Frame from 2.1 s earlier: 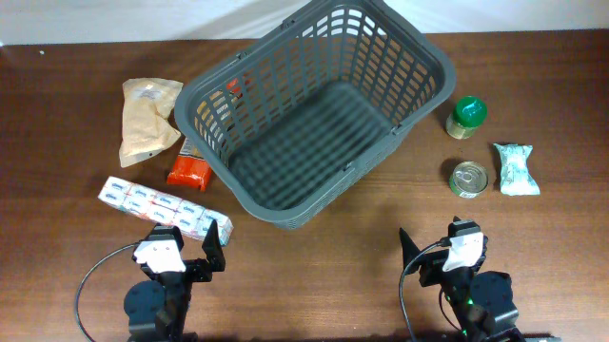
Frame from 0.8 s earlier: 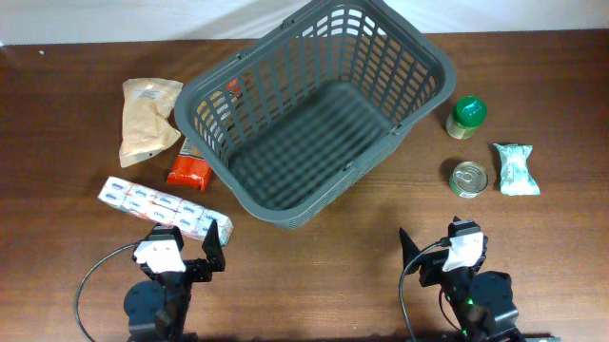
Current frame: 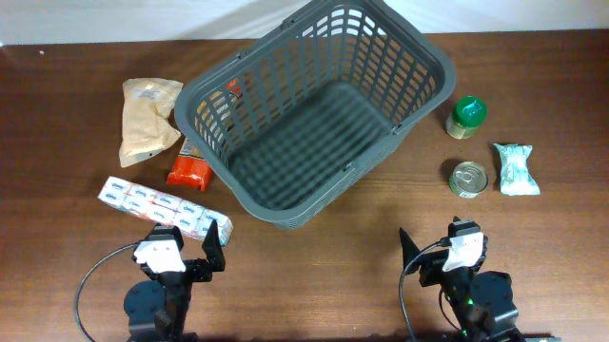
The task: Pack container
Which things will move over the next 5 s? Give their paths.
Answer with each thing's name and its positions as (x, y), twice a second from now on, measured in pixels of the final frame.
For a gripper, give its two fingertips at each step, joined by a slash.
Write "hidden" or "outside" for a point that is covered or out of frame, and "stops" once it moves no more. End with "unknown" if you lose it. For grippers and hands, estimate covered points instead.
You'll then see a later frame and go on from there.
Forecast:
grey plastic basket: (315, 111) (315, 111) (315, 111) (315, 111) (315, 111) (315, 111) (315, 111) (315, 111) (314, 109) (306, 102) (293, 90)
robot's left gripper: (165, 226)/(213, 222) (165, 226)/(213, 222) (181, 225)/(228, 227) (160, 212)/(212, 208) (166, 177)/(192, 176) (195, 199)/(195, 199) (235, 235)/(235, 235) (287, 249)/(287, 249) (300, 226)/(300, 226) (279, 203)/(279, 203) (257, 170)/(257, 170)
robot's right gripper: (403, 230)/(450, 219) (403, 229)/(449, 219) (385, 238)/(410, 234) (411, 223)/(411, 223) (424, 137)/(424, 137) (436, 82)/(436, 82) (441, 75)/(441, 75) (435, 76)/(435, 76) (431, 78)/(431, 78) (428, 79)/(428, 79) (410, 84)/(410, 84)

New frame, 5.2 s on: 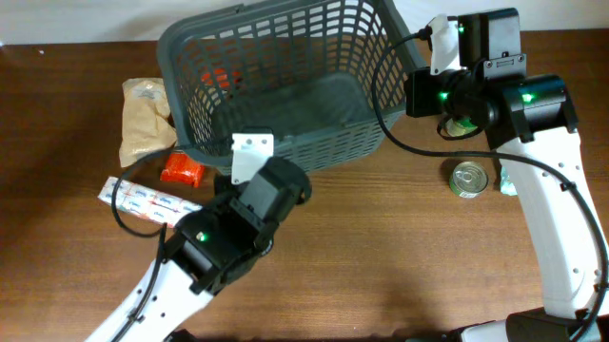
grey plastic basket: (288, 85) (289, 81) (289, 82) (289, 83) (299, 85) (318, 89) (327, 91) stops
robot's left gripper: (251, 163)/(251, 163) (255, 152)/(255, 152) (209, 156)/(209, 156) (216, 163)/(216, 163) (216, 163)/(216, 163) (216, 163)/(216, 163) (206, 166)/(206, 166) (147, 212)/(147, 212) (113, 226)/(149, 212) (66, 183)/(128, 157) (67, 154)/(118, 136)
robot's right gripper: (407, 85)/(407, 85) (407, 87)/(407, 87) (414, 86)/(414, 86) (394, 76)/(394, 76) (405, 86)/(405, 86) (430, 104)/(430, 104) (449, 97)/(449, 97) (473, 151)/(473, 151) (445, 173)/(509, 171) stops

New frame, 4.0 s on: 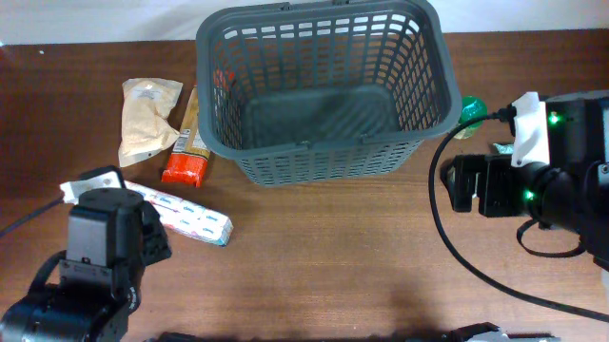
beige food pouch: (150, 121) (150, 121) (150, 121) (150, 121) (151, 119) (151, 115) (147, 102) hidden (299, 21) (280, 30) (271, 73)
robot's left gripper: (113, 226)/(149, 212) (66, 183)/(128, 157) (67, 154)/(118, 136) (114, 117)/(159, 109) (128, 136)/(169, 124) (146, 128)/(148, 127) (143, 121)/(143, 121) (132, 8)/(132, 8) (289, 28)/(289, 28) (266, 68)/(266, 68) (260, 80)/(270, 73)

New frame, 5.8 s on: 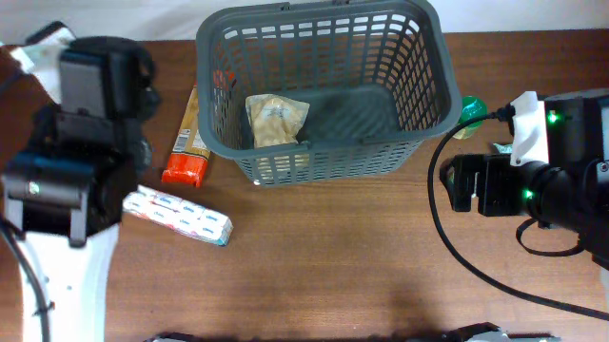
spaghetti packet with red ends: (200, 126) (200, 126) (200, 126) (200, 126) (200, 126) (194, 114) (187, 98) hidden (333, 65) (329, 89) (331, 144)
robot's left gripper: (67, 107)/(118, 74) (105, 111)/(152, 101) (157, 139)/(196, 140) (179, 137)/(218, 143) (187, 139)/(218, 146) (197, 136)/(199, 137) (188, 121)/(191, 121) (184, 13)/(188, 14) (310, 65)/(311, 68) (318, 96)/(319, 98) (284, 37)/(320, 96)

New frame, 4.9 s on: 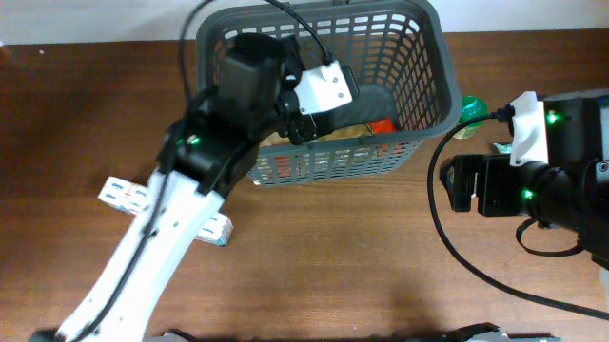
long Kleenex tissue multipack: (166, 210) (166, 210) (166, 210) (166, 210) (166, 210) (166, 210) (167, 208) (116, 117) (164, 24) (321, 24) (335, 46)
robot's left gripper: (305, 45)/(331, 103) (78, 94)/(157, 93) (116, 223)/(145, 173) (161, 232)/(180, 189) (172, 226)/(189, 190) (177, 221)/(189, 199) (181, 214)/(186, 206) (145, 145)/(152, 138) (186, 23)/(200, 31) (300, 23)/(301, 33) (311, 16)/(313, 54)

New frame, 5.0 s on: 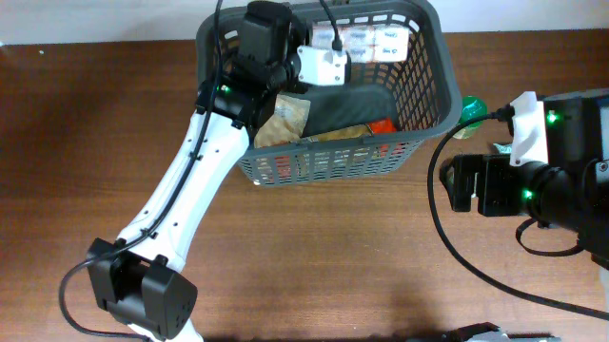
long Kleenex tissue multipack: (335, 46) (328, 101) stops
robot's left gripper: (311, 16)/(313, 54) (231, 51)/(281, 104) (131, 162)/(200, 179) (157, 206)/(217, 230) (123, 235)/(193, 264) (119, 240)/(190, 269) stops
robot's right gripper: (444, 173)/(508, 171) (444, 173)/(508, 171) (444, 173)/(508, 171) (444, 173)/(508, 171) (446, 175)/(510, 165) (443, 173)/(506, 163) (509, 145)/(581, 157) (535, 136)/(588, 158) (500, 157)/(543, 169) (493, 167)/(533, 175) (504, 167)/(525, 171)

